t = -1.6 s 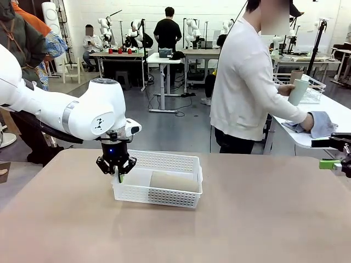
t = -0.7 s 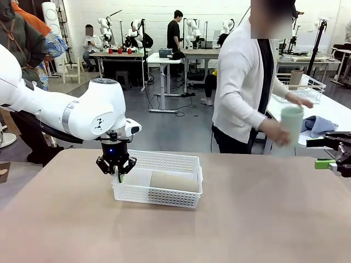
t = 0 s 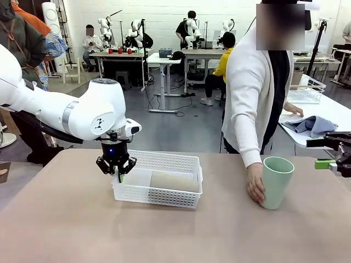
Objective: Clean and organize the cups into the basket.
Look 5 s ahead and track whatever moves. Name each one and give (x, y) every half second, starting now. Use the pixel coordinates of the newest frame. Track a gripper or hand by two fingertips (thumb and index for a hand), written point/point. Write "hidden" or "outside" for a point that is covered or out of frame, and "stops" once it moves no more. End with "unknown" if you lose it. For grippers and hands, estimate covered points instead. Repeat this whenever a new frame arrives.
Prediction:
mint green cup: (275, 182) (275, 182) (275, 182) (275, 182) (275, 182) (275, 182) (275, 182) (275, 182) (275, 182) (273, 178) (271, 173)
brown cup: (296, 81) (296, 81) (296, 81) (296, 81) (296, 81) (295, 80) (298, 72) (303, 85) (300, 85) (298, 85) (296, 85)
blue cloth: (312, 126) (312, 127) (313, 124) (306, 110) (304, 101) (313, 87) (312, 73) (303, 89) (302, 94) (298, 93) (295, 92)
hand on the left: (295, 113)/(303, 116) (289, 110)/(297, 113) (288, 103)/(295, 106) (295, 88)/(302, 87) (291, 81)/(297, 79) (296, 74)/(302, 74) (297, 66)/(302, 64) (307, 77)/(316, 79) (301, 78)/(308, 78) (297, 79)/(305, 79) (293, 79)/(301, 79)
hand on the right: (265, 179)/(265, 192) (293, 146)/(292, 155) (313, 114)/(313, 120) (301, 93)/(305, 96) (297, 91)/(303, 93) (312, 84)/(320, 84) (313, 69)/(321, 69) (310, 81)/(316, 86) (307, 81)/(313, 83) stops
robot's right gripper: (307, 144)/(315, 163) (307, 145)/(315, 164) (313, 165)/(322, 186) (311, 183)/(320, 202) (288, 184)/(297, 200) (285, 180)/(293, 196) (285, 180)/(294, 196) (278, 181)/(287, 197) (266, 182)/(276, 198) (255, 188)/(261, 197) (256, 185)/(264, 198)

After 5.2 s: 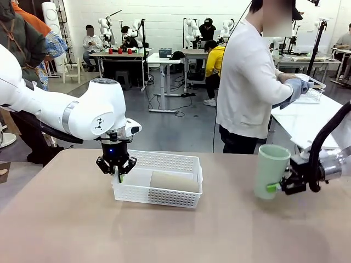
mint green cup: (270, 171) (283, 140) (295, 109) (273, 103) (209, 111) (187, 132) (180, 145) (175, 152) (174, 163) (170, 169) (171, 169)
blue cloth: (293, 91) hidden hidden (301, 91) (295, 92) (291, 94) (287, 99) (285, 98) hidden (285, 99) (296, 91)
hand on the left: (291, 79)/(300, 79) outside outside outside (288, 78)/(296, 78) (285, 76)/(291, 76) outside outside outside outside outside
robot's right gripper: (257, 176)/(266, 189) (278, 116)/(289, 125) (279, 114)/(289, 122) (258, 111)/(267, 117) (209, 127)/(212, 127) (190, 145)/(192, 148) (185, 153)/(186, 160) (181, 160)/(181, 167) (179, 169)/(181, 176) (177, 162)/(178, 169) (195, 115)/(201, 121)

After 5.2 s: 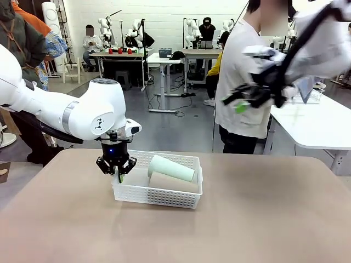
brown cup: hidden hidden hidden hidden (302, 92) (291, 126) (279, 171) (278, 186) stops
blue cloth: (304, 85) (306, 82) (308, 82) (309, 96) (311, 116) (311, 124) (311, 124) (311, 124) (308, 124) (299, 122) (295, 114)
hand on the left: outside outside (296, 79)/(302, 81) (296, 83)/(301, 85) (296, 85)/(299, 89) (295, 98)/(301, 101) (293, 111)/(304, 112) (293, 111)/(302, 113) (288, 112)/(295, 113) (277, 112)/(282, 112) (282, 95)/(287, 93)
hand on the right: outside outside (312, 73)/(324, 78) (312, 80)/(321, 85) (309, 89)/(314, 92) (291, 125)/(293, 131) (271, 167)/(272, 177) (270, 169)/(268, 181) (280, 144)/(279, 153) (299, 124)/(304, 127) (302, 107)/(306, 111)
robot's right gripper: (223, 105)/(234, 111) (287, 135)/(304, 146) (315, 154)/(327, 164) (320, 158)/(330, 168) (320, 157)/(330, 167) (320, 157)/(330, 167) (320, 157)/(330, 167) (320, 157)/(330, 167) (316, 169)/(325, 180) (297, 180)/(307, 193) (287, 182)/(297, 197)

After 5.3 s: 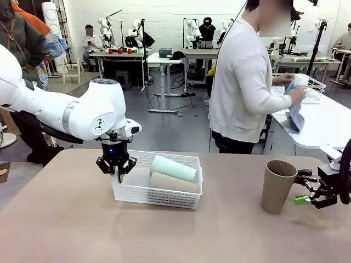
brown cup: (278, 186) (274, 188) (274, 188) (274, 188) (278, 179) (298, 141) (308, 117) (296, 116) (237, 111) (201, 126) (186, 140)
blue cloth: (294, 107) (296, 92) (310, 122) (309, 121) (309, 116) (310, 116) (310, 118) (311, 118) (313, 121) (315, 123) (317, 123)
hand on the left: (290, 81)/(294, 77) (297, 61)/(303, 60) outside outside (286, 95)/(290, 93) outside outside outside outside outside (311, 120)/(318, 120)
hand on the right: (302, 90)/(306, 92) (327, 68)/(332, 72) (350, 116)/(350, 123) (302, 124)/(305, 129) (320, 112)/(323, 118) (337, 117)/(343, 122) outside outside (336, 104)/(340, 106) (337, 121)/(342, 124) (327, 125)/(333, 128)
robot's right gripper: (283, 184)/(295, 201) (274, 190)/(287, 207) (266, 192)/(278, 209) (262, 194)/(270, 205) (263, 188)/(273, 201) (289, 139)/(298, 145) (294, 127)/(303, 132) (292, 127)/(301, 133) (236, 121)/(245, 126) (199, 137)/(204, 141) (189, 144)/(191, 152)

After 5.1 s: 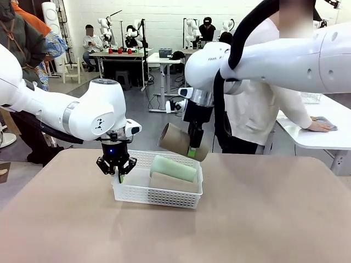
brown cup: (183, 142) (179, 154) (177, 160) (176, 164) stops
blue cloth: (317, 123) (310, 121) stops
hand on the left: (311, 120)/(318, 120) (291, 111)/(299, 110) stops
hand on the right: (325, 125)/(331, 129) (322, 128)/(328, 133) (320, 135)/(328, 140) stops
robot's right gripper: (189, 147)/(190, 155) (184, 156)/(185, 166) (183, 163)/(184, 173) (181, 164)/(183, 174) (182, 158)/(183, 169) (213, 110)/(212, 119) (280, 125)/(288, 137) (336, 138)/(348, 156) (338, 150)/outside (340, 146)/outside (340, 147)/outside

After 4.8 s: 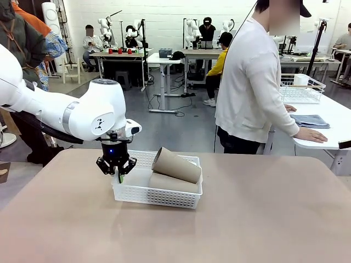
mint green cup: (173, 170) (173, 170) (173, 170) (173, 170) (173, 170) (173, 170) (173, 170) (167, 170) (141, 171) (114, 171) (92, 170)
brown cup: (177, 166) (177, 166) (177, 166) (177, 166) (177, 166) (177, 166) (177, 166) (170, 166) (140, 168) (113, 167) (89, 167)
beige cup: (174, 185) (174, 185) (174, 185) (174, 185) (174, 185) (174, 185) (174, 185) (167, 186) (134, 188) (106, 188) (82, 189)
white plastic basket: (157, 179) (157, 179) (157, 179) (157, 179) (157, 179) (157, 179) (157, 179) (151, 180) (121, 181) (92, 182) (68, 183)
robot's left gripper: (120, 181)/(119, 181) (120, 181)/(119, 181) (120, 181)/(119, 181) (120, 181)/(119, 181) (120, 181)/(119, 181) (120, 181)/(119, 181) (120, 181)/(119, 181) (120, 181)/(118, 181) (86, 182)/(85, 182) (57, 182)/(55, 182) (28, 187)/(26, 187)
robot's right gripper: (340, 147)/outside (340, 147)/outside (340, 147)/outside outside outside outside stops

